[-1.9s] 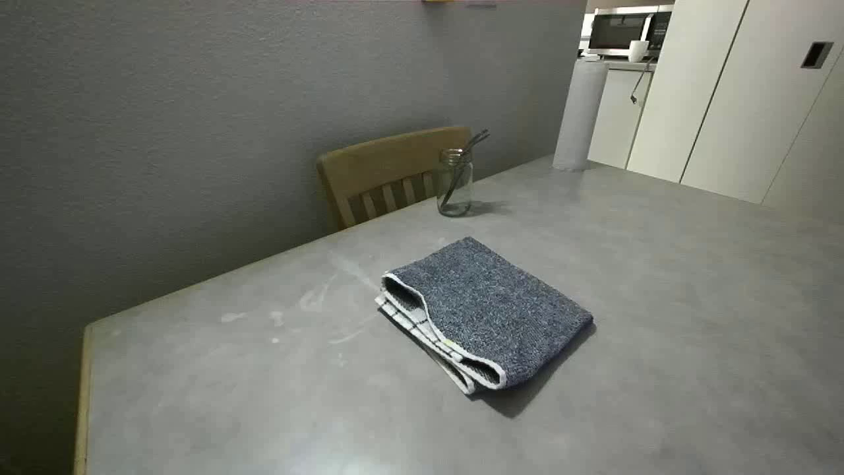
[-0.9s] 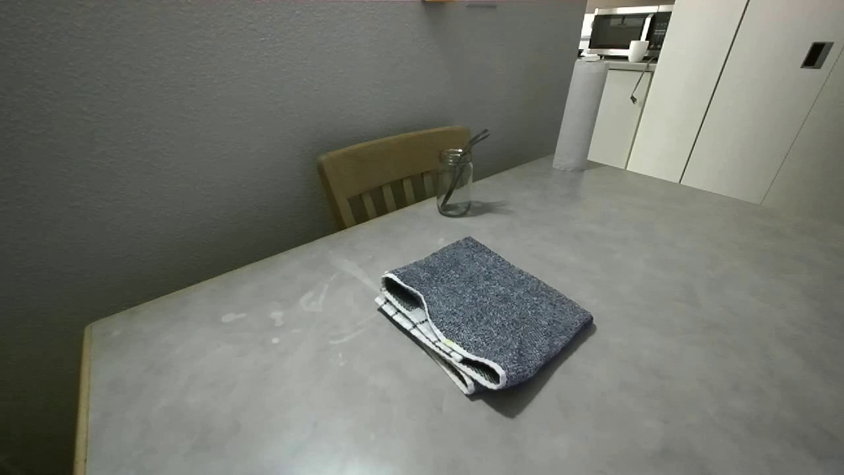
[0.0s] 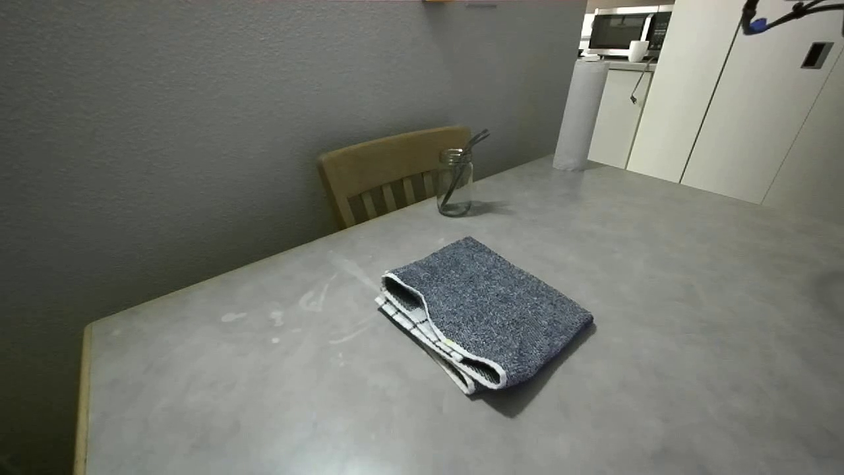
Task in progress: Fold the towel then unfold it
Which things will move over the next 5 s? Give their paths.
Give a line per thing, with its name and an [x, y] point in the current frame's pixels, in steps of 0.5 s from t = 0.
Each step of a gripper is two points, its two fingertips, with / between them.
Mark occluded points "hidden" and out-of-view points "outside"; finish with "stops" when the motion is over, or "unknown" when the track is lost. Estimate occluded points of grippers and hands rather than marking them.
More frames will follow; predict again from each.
gripper: outside outside [757, 154]/[768, 166] [758, 152]/[767, 164] [723, 160]/[732, 174] [624, 190]/[625, 208] [619, 192]/[619, 211] [604, 192]/[606, 214] [551, 222]/[551, 251] [545, 225]/[541, 255] [520, 260]/[499, 305]

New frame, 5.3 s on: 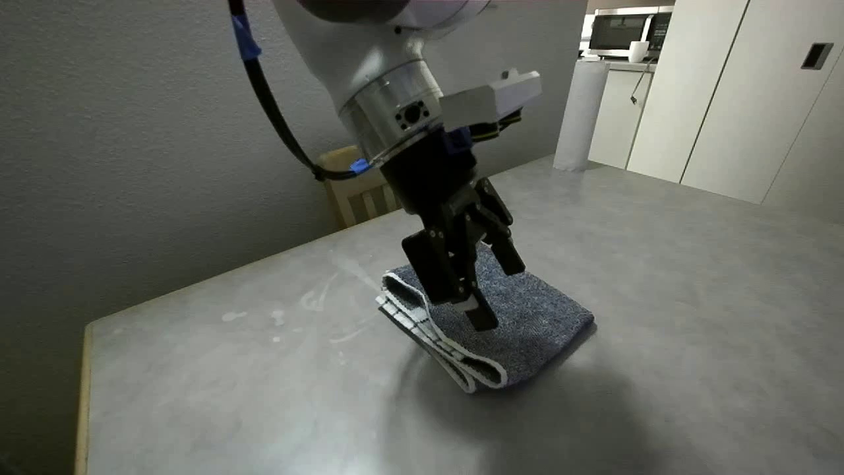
gripper: [514, 274]/[490, 324] [513, 271]/[489, 320] [513, 271]/[489, 320] [553, 276]/[515, 342] [573, 294]/[534, 373] [572, 289]/[533, 368] [572, 289]/[533, 368] [573, 289]/[533, 368] [580, 315]/[539, 391] [558, 311]/[523, 382] [558, 320]/[523, 393]

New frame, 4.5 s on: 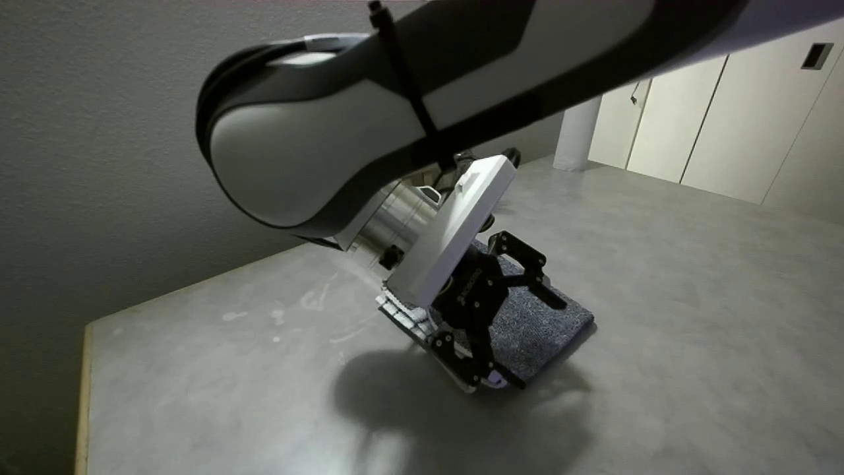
gripper: [558, 311]/[522, 382] [558, 321]/[523, 395] [561, 337]/[528, 413] [560, 331]/[530, 406] [549, 306]/[526, 377] [538, 319]/[508, 389] [502, 319]/[461, 376] [506, 315]/[463, 371] [518, 318]/[475, 378] [536, 307]/[497, 372] [544, 296]/[507, 363]

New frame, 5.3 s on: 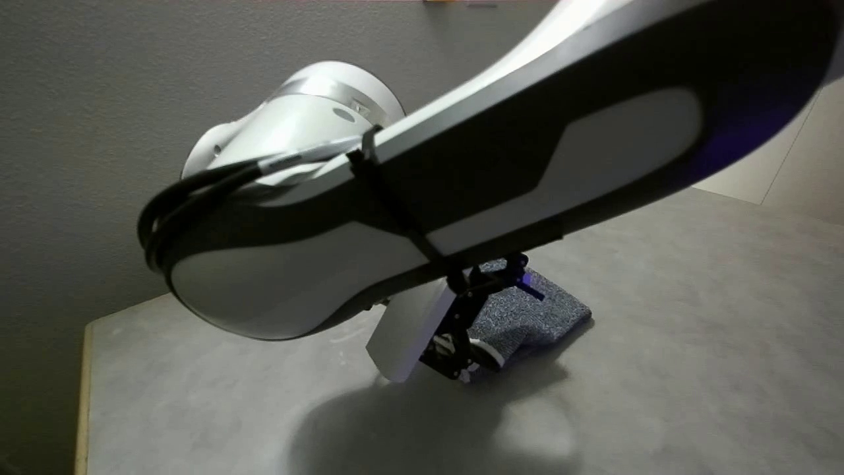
gripper: [535, 298]/[497, 363] [516, 295]/[475, 356] [492, 300]/[446, 354] [488, 306]/[441, 357] [492, 303]/[445, 352] [494, 302]/[449, 352] [503, 296]/[459, 347] [507, 289]/[465, 343] [493, 287]/[453, 343] [469, 263]/[431, 315] [437, 250]/[397, 292]

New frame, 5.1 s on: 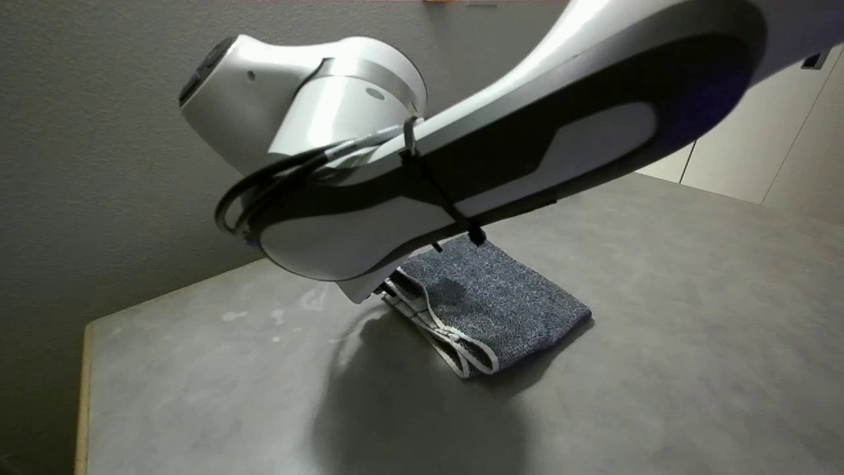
blue-gray towel with white stripes: [484, 306] [487, 307] [490, 307] [492, 308] [500, 311] [501, 311] [494, 307] stops
gripper: [434, 250]/[394, 291] [433, 259]/[393, 297] [456, 265]/[416, 306] [456, 276]/[432, 302] [449, 303]/[447, 305] [446, 306]/[445, 308] [440, 293]/[438, 295] [438, 271]/[435, 274] [445, 263]/[443, 265] [460, 258]/[459, 260] [453, 265]/[452, 267]

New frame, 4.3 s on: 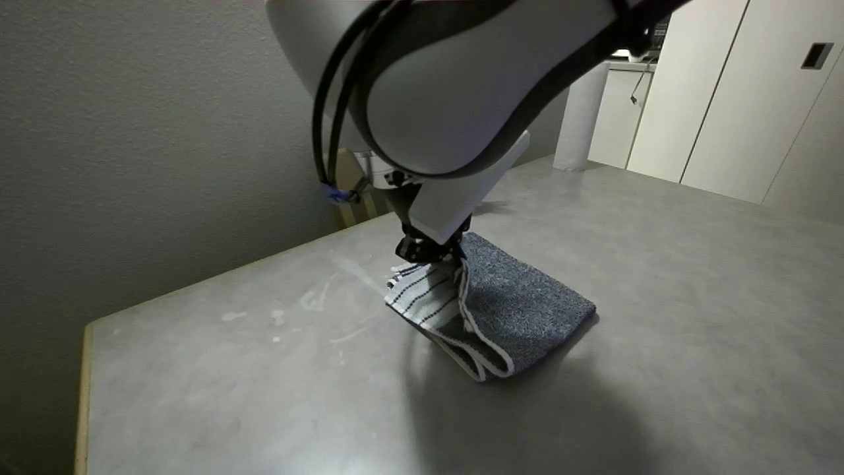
blue-gray towel with white stripes: [489, 303] [489, 303] [489, 303] [489, 301] [490, 296] [491, 290] [495, 288] [504, 283] [522, 268] [547, 268] [558, 274]
gripper: [457, 260]/[455, 262] [461, 260]/[459, 262] [448, 261]/[446, 263] [445, 240]/[444, 242] [452, 217]/[451, 219] [474, 191]/[473, 193] [520, 185]/[519, 187] [557, 169]/[556, 171] [577, 144]/[576, 145] [608, 135]/[606, 136] [671, 159]/[648, 172]

